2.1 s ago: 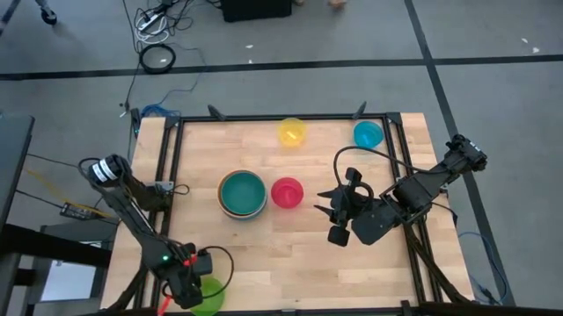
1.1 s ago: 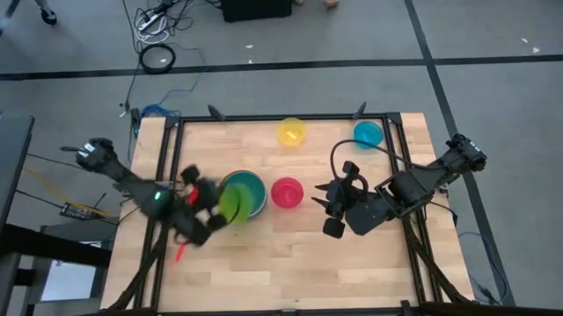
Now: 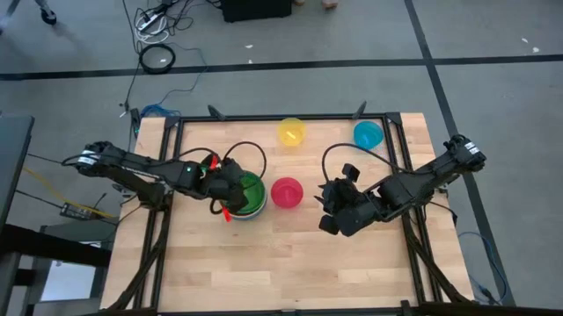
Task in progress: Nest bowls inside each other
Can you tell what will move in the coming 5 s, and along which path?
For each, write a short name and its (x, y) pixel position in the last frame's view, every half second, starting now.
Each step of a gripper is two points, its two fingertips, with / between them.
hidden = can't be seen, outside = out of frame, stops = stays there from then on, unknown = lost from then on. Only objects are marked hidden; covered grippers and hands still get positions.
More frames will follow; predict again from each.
pink bowl: (287, 192) (287, 192) (287, 192) (289, 196) (292, 199) (292, 200) (293, 201) (293, 201) (292, 199) (276, 189) (255, 182)
robot's left gripper: (238, 177)/(240, 181) (240, 177)/(242, 181) (236, 177)/(238, 182) (236, 178)/(238, 183) (235, 177)/(237, 182) (234, 177)/(236, 182) (234, 177)/(236, 182) (234, 176)/(236, 182) (234, 176)/(237, 181) (220, 169)/(223, 174) (218, 165)/(221, 169)
robot's right gripper: (316, 196)/(319, 188) (303, 204)/(305, 196) (295, 205)/(294, 198) (292, 205)/(291, 198) (284, 209)/(283, 202) (283, 205)/(283, 197) (292, 221)/(292, 214) (296, 220)/(296, 213) (296, 217)/(296, 213) (271, 211)/(271, 211) (249, 201)/(249, 201)

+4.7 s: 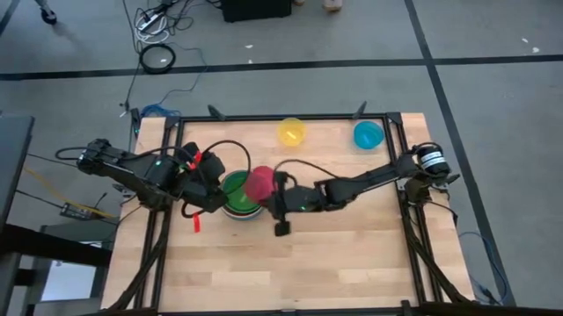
pink bowl: (260, 183) (251, 181) (244, 193) stops
robot's right gripper: (258, 203)/(258, 203) (247, 200)/(247, 200) (246, 206)/(246, 200) (262, 180)/(263, 174) (252, 201)/(253, 195) (261, 185)/(262, 180) (279, 141)/(282, 137) (287, 143)/(289, 140) (284, 144)/(287, 137) (287, 150)/(290, 143) (283, 149)/(285, 144)

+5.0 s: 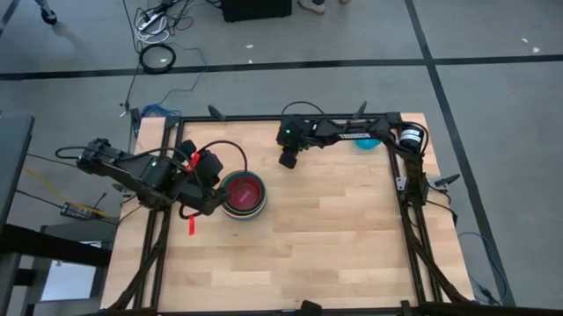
yellow bowl: hidden hidden (290, 140) (288, 145) (287, 148) (286, 144) (289, 144) (271, 151) (253, 166) (245, 185) (242, 192)
robot's right gripper: (283, 149)/(285, 144) (287, 144)/(289, 140) (288, 154)/(289, 151) (283, 154)/(285, 150) (283, 160)/(286, 153) (284, 157)/(287, 150) (285, 155)/(285, 154) (270, 153)/(270, 153) (253, 197)/(253, 197) (247, 201)/(247, 198) (246, 198)/(246, 193)

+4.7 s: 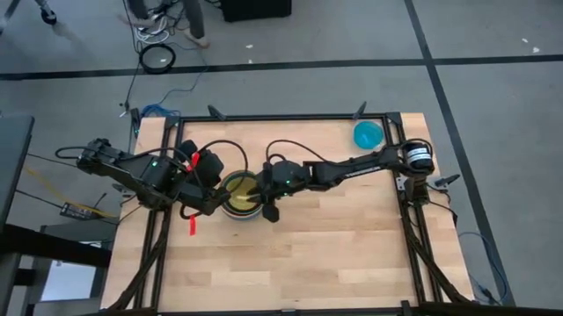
blue bowl: (368, 134) (368, 134) (368, 134) (368, 134) (368, 134) (368, 134) (368, 134) (355, 137) (290, 150) (253, 178) (249, 184)
robot's right gripper: (247, 200)/(247, 194) (249, 199)/(250, 193) (253, 198)/(255, 193) (269, 175)/(271, 170) (345, 139)/(348, 135) (355, 145)/(359, 142) (355, 145)/(358, 142) (355, 145)/(355, 145) (288, 164)/(288, 164) (254, 195)/(254, 195) (251, 201)/(251, 200)

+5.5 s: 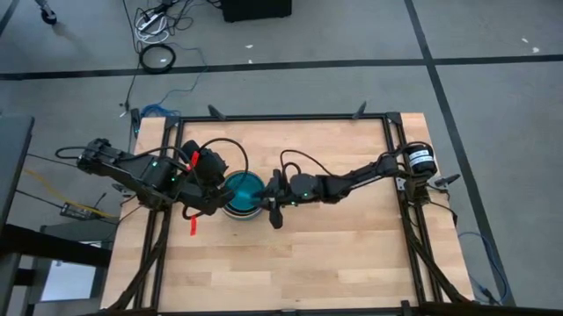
robot's left gripper: (224, 162)/(227, 166) (224, 164)/(227, 169) (184, 143)/(187, 149) (187, 150)/(188, 156) (181, 138)/(183, 144) (193, 138)/(195, 142) (210, 138)/(213, 142) (193, 134)/(195, 138) (186, 138)/(187, 142) stops
robot's right gripper: (251, 203)/(251, 197) (253, 210)/(253, 204) (331, 180)/(329, 171) (350, 146)/(347, 138) (323, 131)/(319, 124) (300, 137)/(297, 131) (292, 141)/(289, 135) (317, 146)/(314, 140) (343, 150)/(340, 143) (356, 159)/(353, 152) (357, 142)/(355, 136)

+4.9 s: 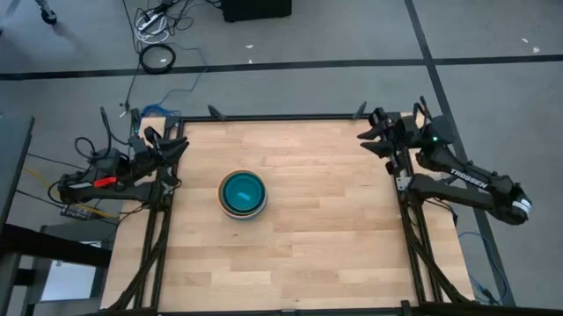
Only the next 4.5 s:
robot's left gripper: (187, 139)/(189, 143) (187, 137)/(189, 141) (187, 138)/(189, 142) (187, 138)/(189, 142) (194, 144)/(196, 148) (212, 159)/(214, 163) (219, 168)/(220, 172) stops
robot's right gripper: (360, 144)/(357, 138) (335, 170)/(331, 164) (350, 191)/(346, 186) (400, 180)/(396, 174) (370, 178)/(368, 172) (354, 185)/(353, 179) stops

